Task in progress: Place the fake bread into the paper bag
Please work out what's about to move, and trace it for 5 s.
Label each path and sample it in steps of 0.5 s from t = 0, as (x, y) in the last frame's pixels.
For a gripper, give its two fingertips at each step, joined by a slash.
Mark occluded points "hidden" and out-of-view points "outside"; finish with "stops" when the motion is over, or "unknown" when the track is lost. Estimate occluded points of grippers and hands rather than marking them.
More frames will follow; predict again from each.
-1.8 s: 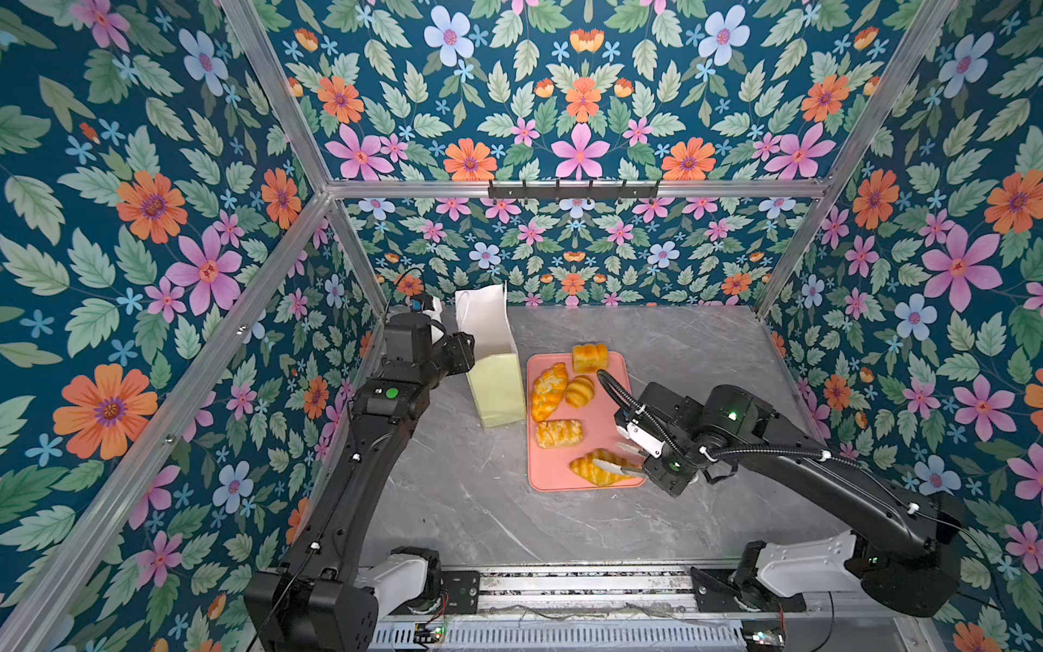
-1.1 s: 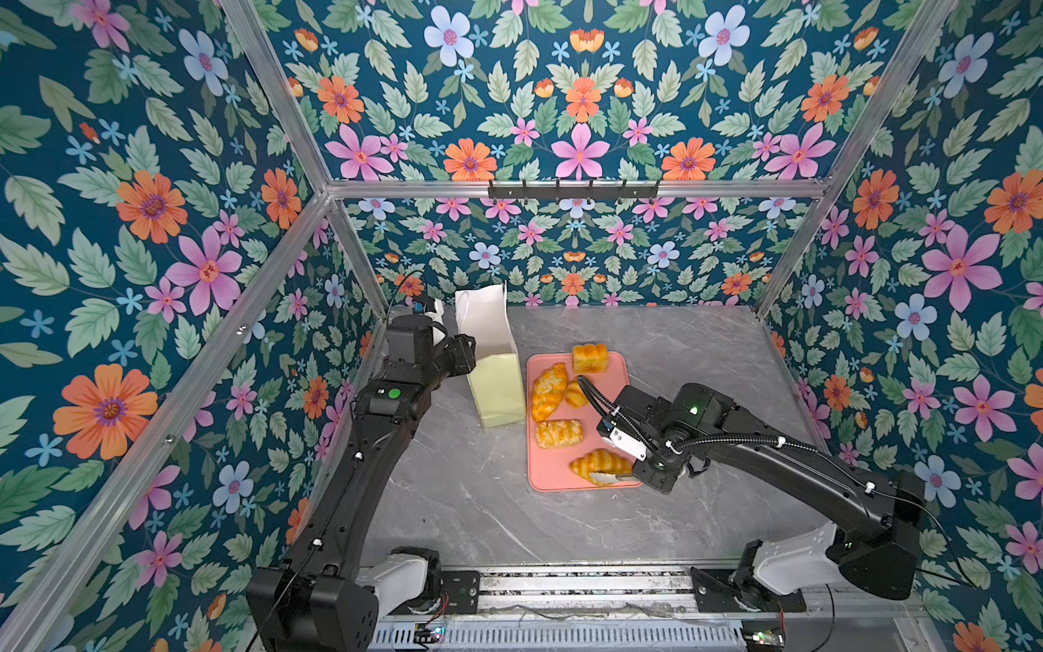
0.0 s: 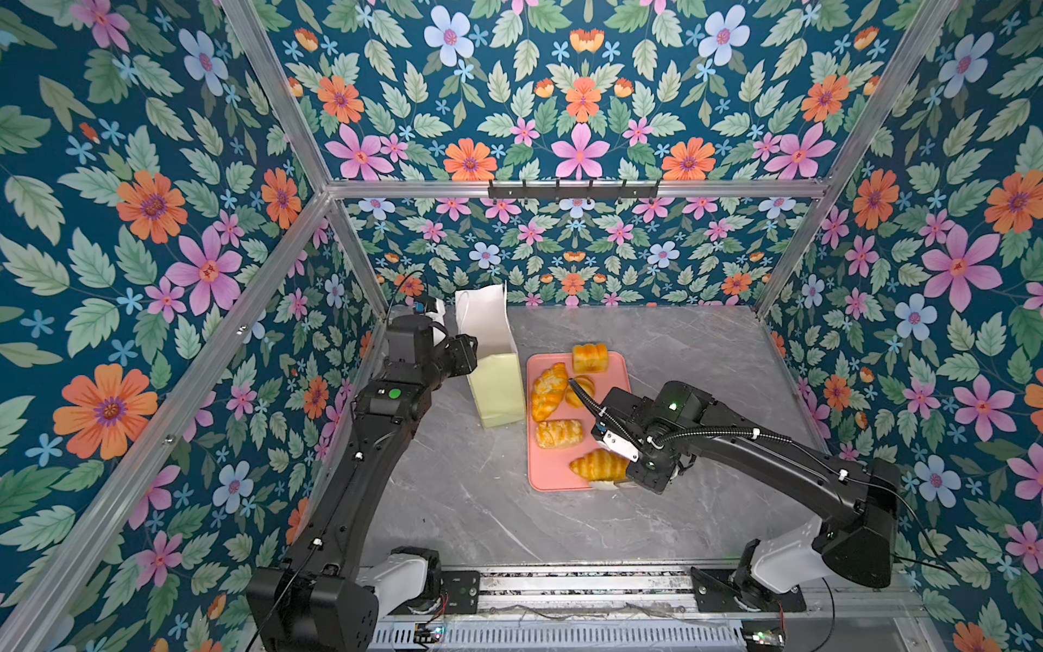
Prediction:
croissant: (600, 466) (600, 465) (600, 465) (598, 463) (601, 451) (611, 409) (594, 357) (566, 327) (534, 308) (508, 293) (485, 299)
right gripper: (585, 484)/(593, 450) (585, 482)/(593, 448) (583, 481)/(592, 448) (585, 473)/(592, 452) (589, 461)/(597, 441) (596, 414)/(609, 398) (578, 360)/(597, 347) (550, 326)/(573, 319) (518, 300)/(543, 298) (492, 284)/(518, 284) (470, 292)/(495, 291)

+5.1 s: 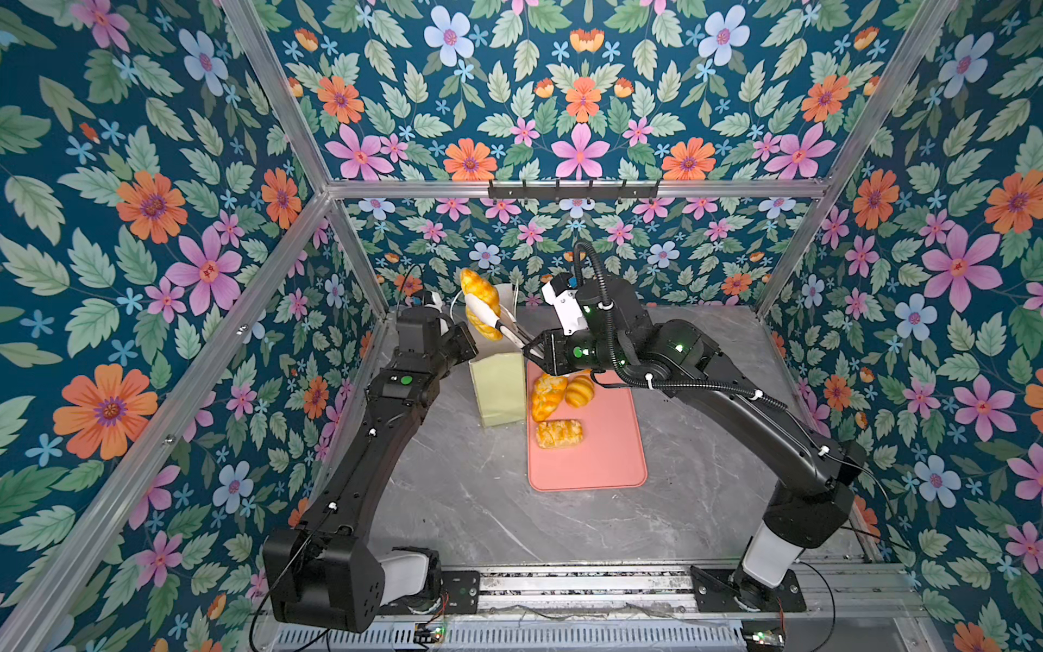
croissant: (481, 302) (487, 300) (486, 309) (484, 318) (495, 319) (495, 323) (492, 323) (492, 323) (492, 324) hidden hidden
right gripper: (466, 295)/(491, 293) (471, 292)/(497, 293) (468, 302)/(495, 299) (464, 313)/(494, 305) (474, 318)/(505, 308) (474, 319)/(504, 310) (472, 319)/(502, 310) (471, 319)/(502, 310) (471, 320)/(505, 310) (469, 319)/(513, 304) (471, 305)/(513, 295)

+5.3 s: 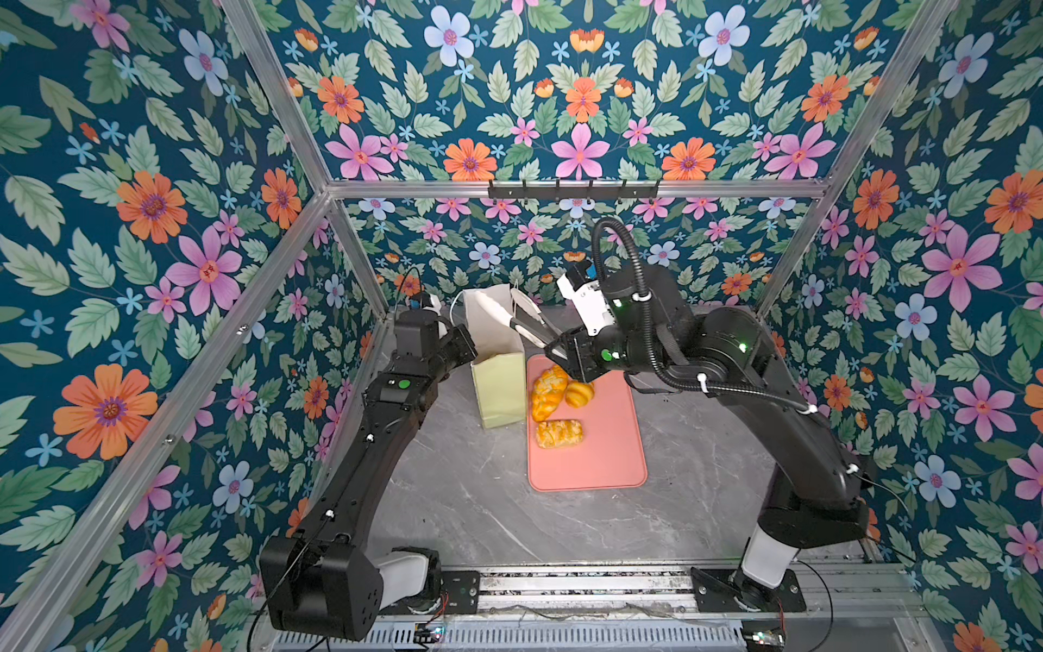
right gripper: (476, 295)/(512, 290) (587, 297)/(622, 298) (618, 331)/(649, 334) (594, 365)/(622, 359) (575, 390)/(602, 377) (568, 389)/(596, 377) (562, 388)/(591, 377) stops

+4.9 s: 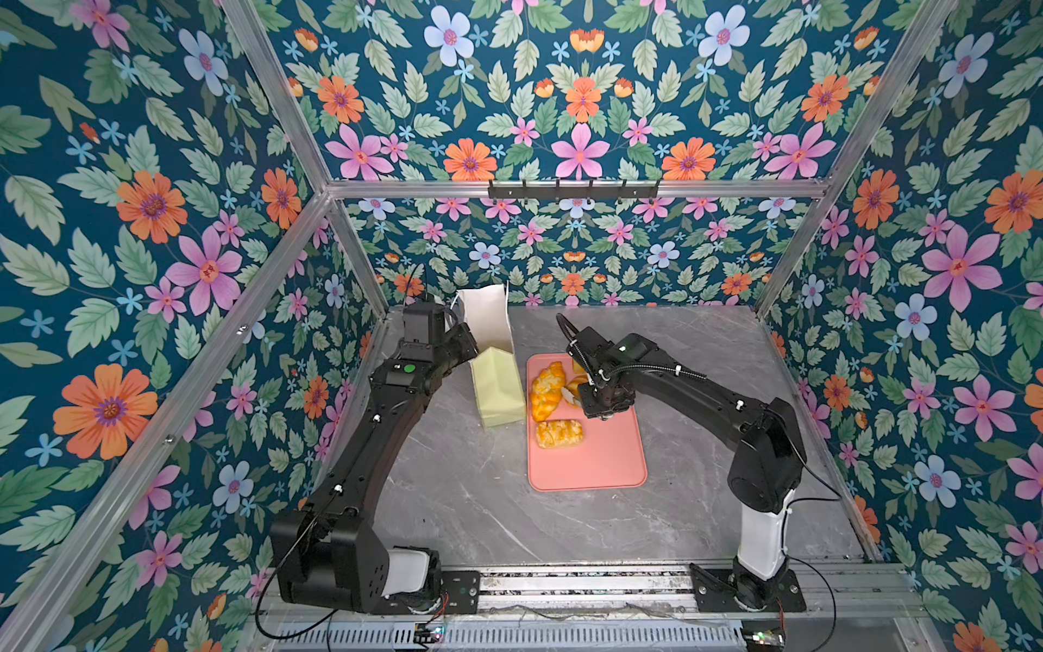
round striped bun: (580, 391) (580, 391) (583, 383) (565, 339) (535, 311) (512, 306) (497, 312) (495, 319) (499, 329) (497, 334) (504, 345)
right gripper: (562, 390)/(588, 378) (566, 390)/(587, 380) (569, 380)/(590, 372) (548, 335)/(572, 327) (517, 304)/(544, 299) (494, 299)/(523, 296) (480, 306)/(508, 302) (479, 313)/(506, 308) (483, 323)/(510, 318) (480, 330)/(508, 323) (477, 330)/(518, 320)

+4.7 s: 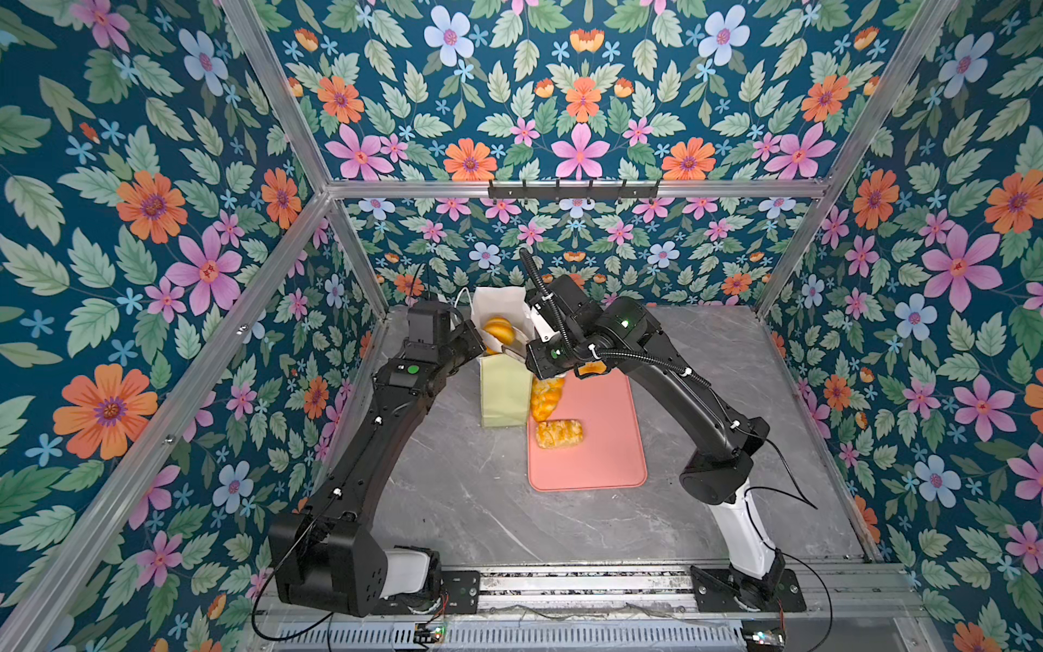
right gripper: (479, 331)/(508, 324) (476, 329)/(525, 318) (472, 315)/(512, 311) (479, 314)/(519, 305) (516, 348)/(557, 330) (551, 405)/(588, 376) (561, 433)/(590, 397) (566, 432)/(587, 396) (562, 437)/(573, 401) (552, 445)/(562, 407) (551, 446)/(558, 409)

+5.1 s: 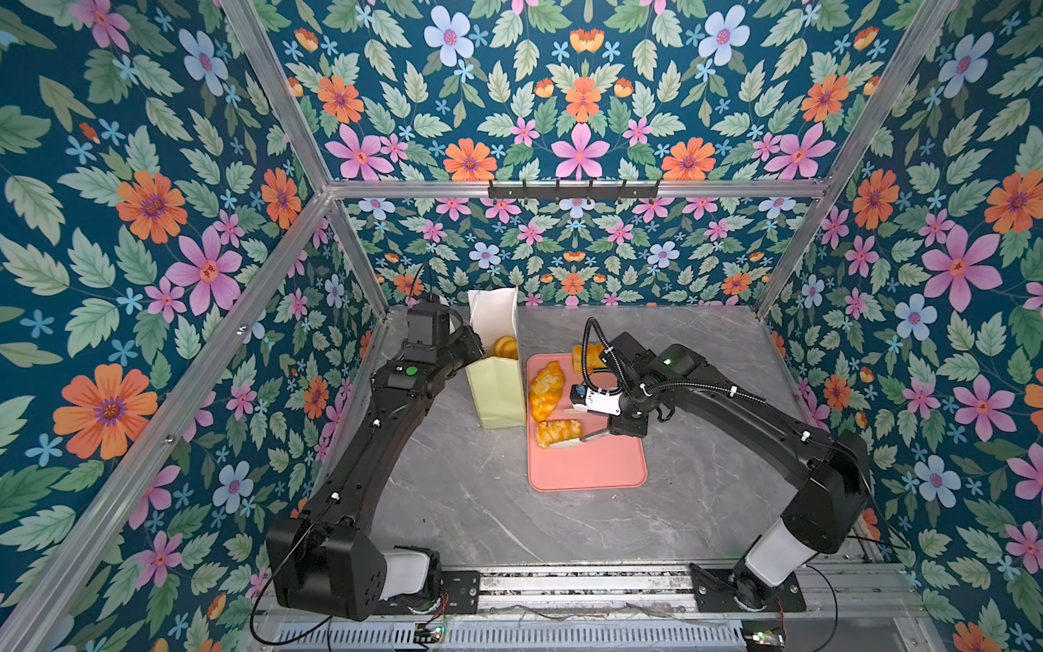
oblong pale pastry: (559, 434) (559, 434) (559, 434) (559, 432) (557, 424) (550, 420) (547, 401) (528, 363) (504, 326) (485, 323) (490, 315)
right gripper: (551, 447)/(557, 409) (551, 450)/(556, 412) (548, 450)/(553, 415) (551, 444)/(554, 420) (548, 436)/(553, 413) (537, 429)/(544, 410) (529, 405)/(544, 389) (510, 362)/(530, 348) (487, 319)/(509, 313) (467, 317)/(491, 311) (473, 307)/(497, 304)

